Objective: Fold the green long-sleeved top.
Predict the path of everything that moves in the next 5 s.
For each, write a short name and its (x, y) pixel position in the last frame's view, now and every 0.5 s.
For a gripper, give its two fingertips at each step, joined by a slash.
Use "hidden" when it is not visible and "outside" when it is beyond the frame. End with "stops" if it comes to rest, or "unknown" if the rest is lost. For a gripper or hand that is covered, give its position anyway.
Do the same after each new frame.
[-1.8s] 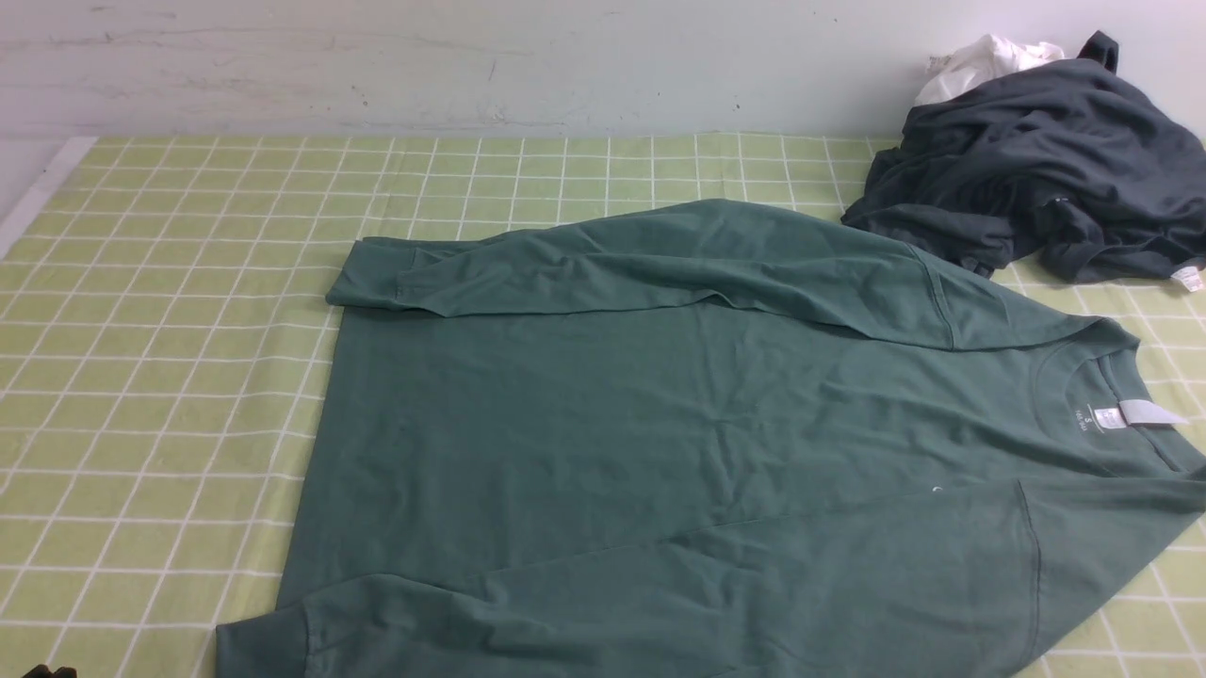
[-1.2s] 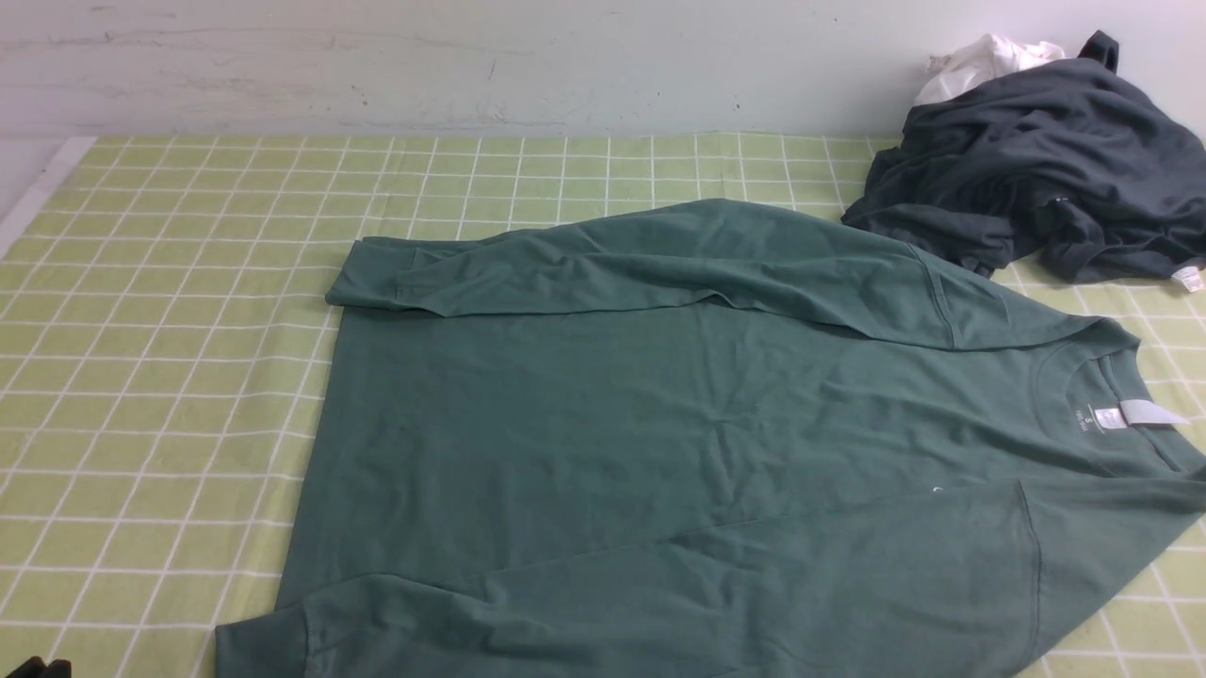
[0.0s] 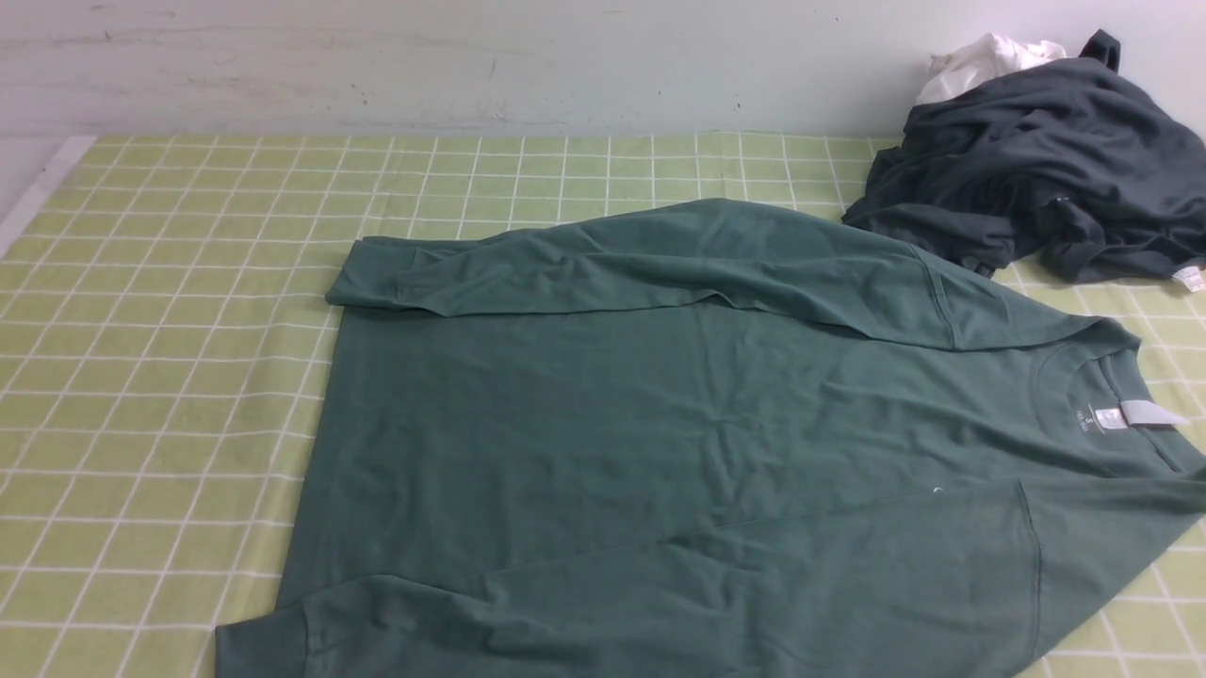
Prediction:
robot's left gripper: outside (200, 640)/(211, 642) (212, 652)/(274, 647) (239, 573)/(241, 573) (258, 322)/(259, 322) (335, 273)/(370, 275) (341, 289)/(392, 283) (341, 289)/(345, 289) (328, 249)/(332, 249) (330, 261)/(372, 265) (335, 298)/(343, 299)
robot's right gripper: outside (1087, 629)/(1087, 629) (1006, 594)/(1006, 594) (1003, 592)/(1003, 592) (1002, 587)/(1002, 587) (1000, 579)/(1000, 579) (996, 566)/(996, 566) (995, 561)/(995, 561) stops

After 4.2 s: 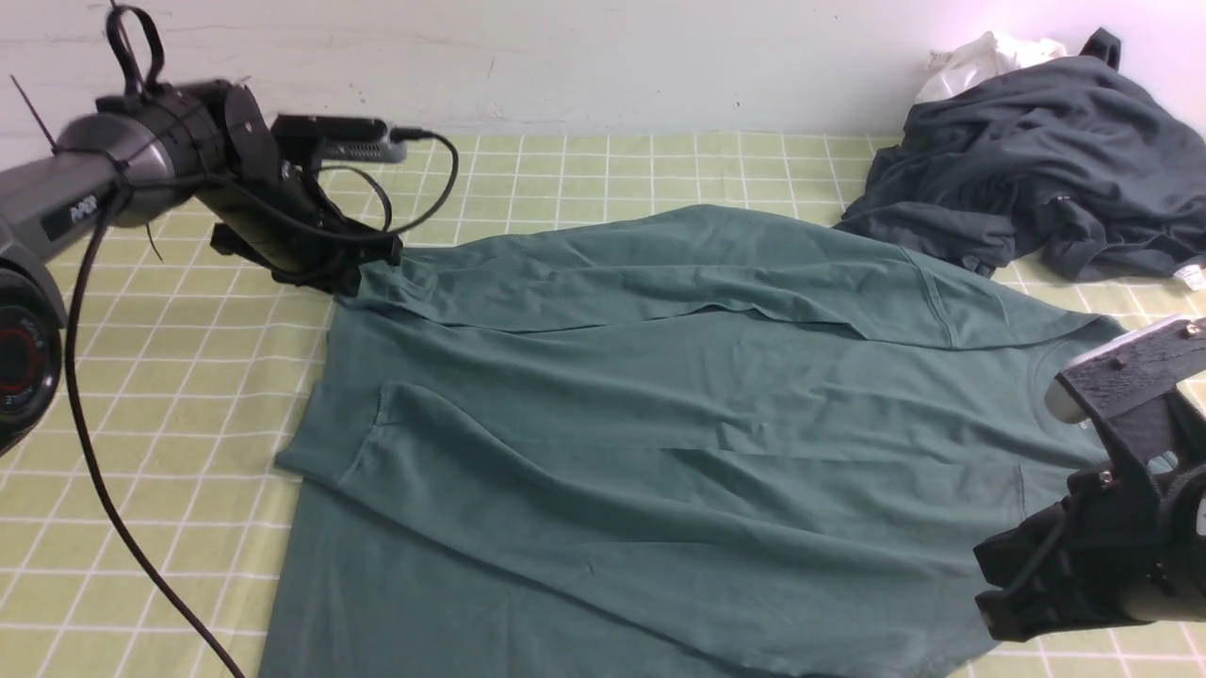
robot's left gripper: (345, 282)/(353, 283) (321, 268)/(367, 273) (330, 284)/(333, 285) (335, 217)/(337, 217) (293, 432)/(295, 432) (257, 561)/(306, 575) outside outside outside outside outside

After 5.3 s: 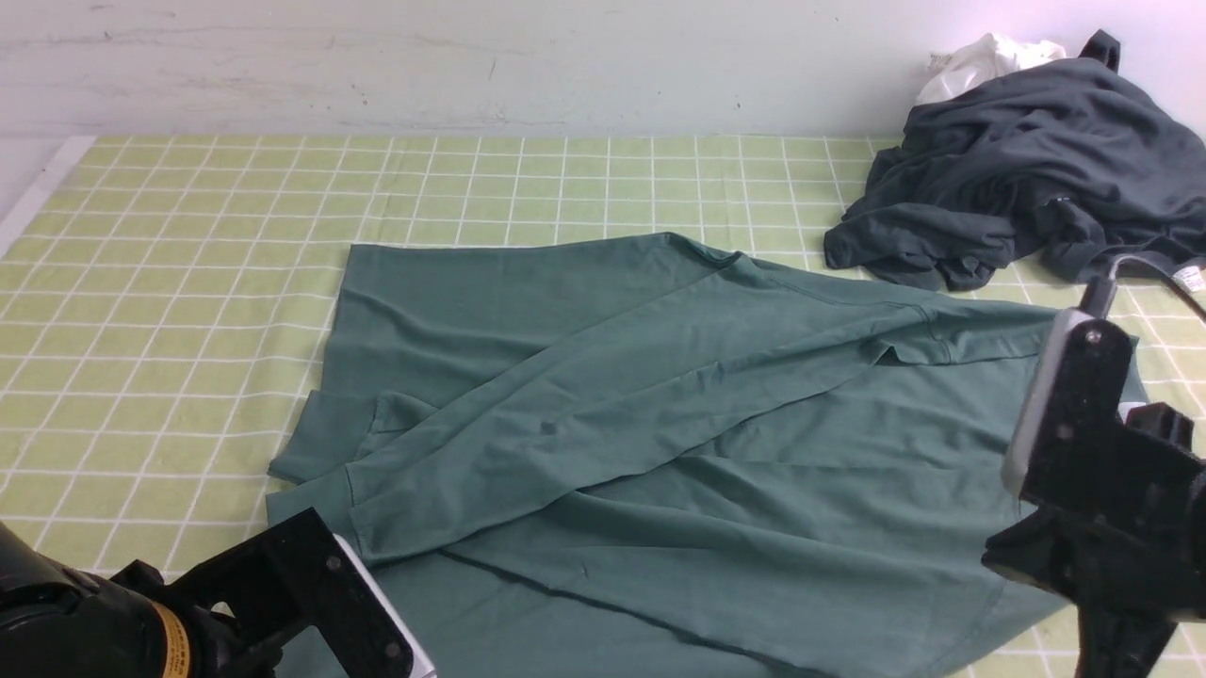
green long-sleeved top: (697, 463) (697, 463) (697, 463) (682, 438) (655, 396) (671, 339) (692, 343) (693, 341) (701, 335) stops
robot's left gripper: outside outside outside outside (249, 447)/(249, 448) (341, 221)/(342, 222) (326, 161)/(362, 174) (447, 274)/(452, 275) (437, 291)/(437, 291) (449, 360)/(449, 360) (351, 341)/(351, 341)
robot's right gripper: (999, 560)/(1001, 555) (1113, 643)/(1097, 600) (1071, 608)/(1063, 578) (1044, 579)/(1043, 572) (1075, 468)/(1076, 466) (990, 229)/(991, 228) (941, 237)/(971, 218) (742, 312)/(742, 311) (815, 187)/(824, 185) (1039, 217)/(1057, 213) (1124, 347)/(1168, 355)

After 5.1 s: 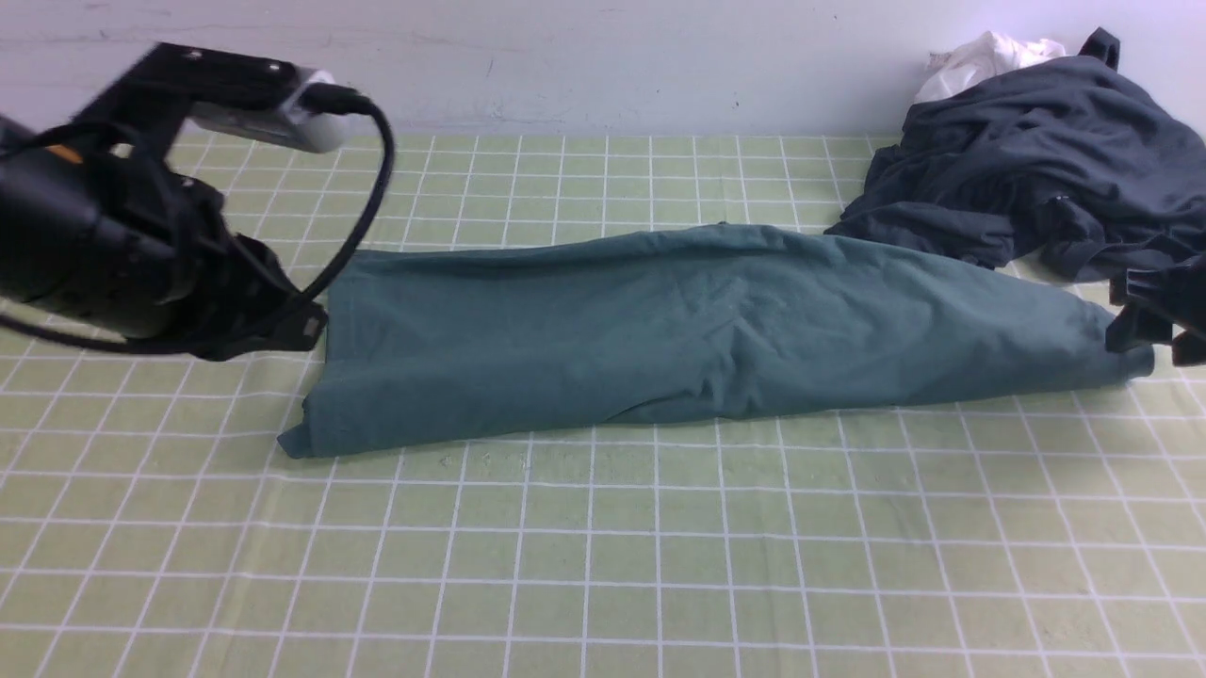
green long-sleeved top: (701, 335) (697, 335) (757, 337) (811, 330) (721, 360) stops
robot's left gripper: (313, 332)/(313, 332) (203, 453)/(203, 453) (201, 434)/(201, 434) (211, 425)/(211, 425) (213, 424)/(213, 424) (213, 424)/(213, 424) (188, 402)/(189, 402) (38, 387)/(38, 387) (21, 395)/(21, 395) stops
robot's right gripper: (1116, 347)/(1172, 358) (1059, 369)/(1095, 380) outside (1066, 36)/(1072, 34) (600, 249)/(608, 243) (522, 266)/(547, 242) (541, 370)/(544, 369) outside (1169, 7)/(1171, 4) (982, 599)/(983, 598) (1067, 644)/(1068, 643)

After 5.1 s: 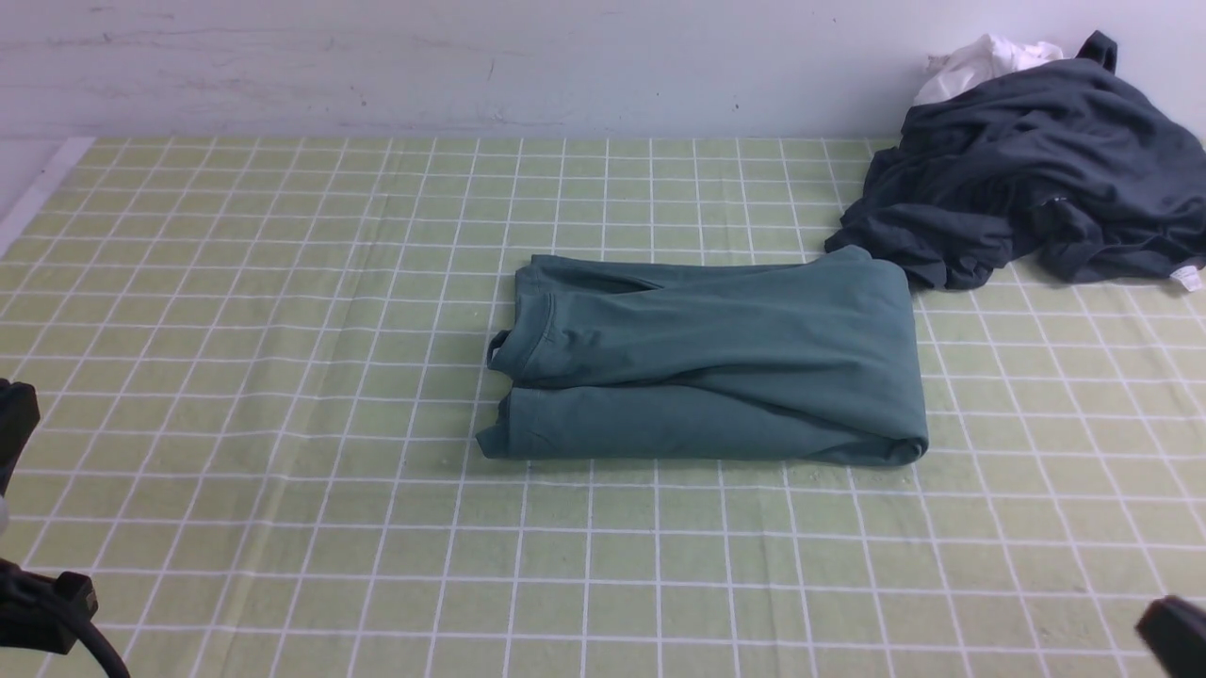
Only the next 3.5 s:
robot's left gripper: (22, 397)/(23, 397) (22, 397)/(22, 397) (22, 397)/(22, 397) outside outside stops
robot's right gripper: (1159, 616)/(1161, 616) outside stops

